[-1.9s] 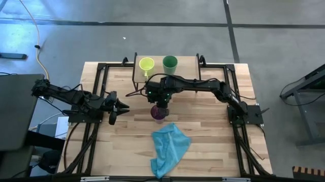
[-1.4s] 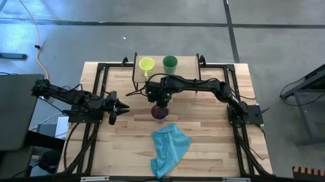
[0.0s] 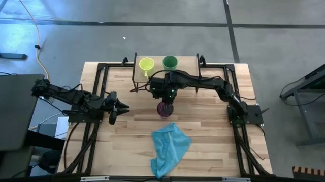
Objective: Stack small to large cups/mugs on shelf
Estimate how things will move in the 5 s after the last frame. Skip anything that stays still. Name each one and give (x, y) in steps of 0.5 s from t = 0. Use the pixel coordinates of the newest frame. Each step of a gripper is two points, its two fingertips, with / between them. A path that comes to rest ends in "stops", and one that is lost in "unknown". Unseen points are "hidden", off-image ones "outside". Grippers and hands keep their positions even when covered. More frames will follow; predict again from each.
translucent purple cup: (165, 110) (165, 110) (166, 110) (167, 107) (170, 99) (173, 90) (174, 87) (174, 90) (175, 90) (173, 84) (172, 82)
robot's right gripper: (166, 102)/(166, 102) (166, 102)/(166, 102) (167, 102)/(167, 102) (169, 99)/(169, 99) (174, 91)/(174, 91) (178, 81)/(178, 81) (179, 79)/(179, 79) (179, 81)/(179, 81) (180, 81)/(180, 81) (179, 75)/(179, 75) (181, 66)/(181, 66)

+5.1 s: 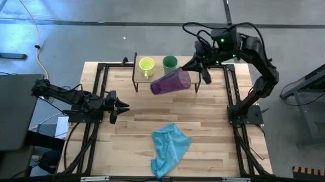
translucent purple cup: (172, 81) (184, 89) (189, 83) (190, 69) (195, 59) (195, 56) (195, 58) (196, 62) (194, 64) (192, 64) (191, 65)
robot's right gripper: (182, 69)/(182, 69) (193, 78)/(193, 78) (196, 73)/(196, 73) (199, 61)/(199, 60) (206, 53)/(206, 53) (207, 49)/(207, 49) (204, 49)/(204, 49) (203, 57)/(203, 57) (201, 58)/(201, 58) (199, 58)/(199, 58) (198, 57)/(198, 57)

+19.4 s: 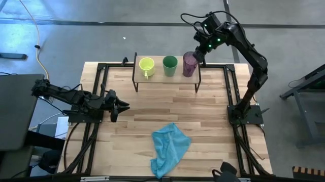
robot's right gripper: (194, 54)/(195, 52) (197, 53)/(199, 50) (205, 52)/(207, 49) (213, 56)/(215, 52) (212, 58)/(213, 54) (213, 63)/(212, 59) (216, 69)/(216, 65) (218, 69)/(218, 65) (220, 62)/(221, 59) (219, 62)/(220, 59) (215, 71)/(216, 68)

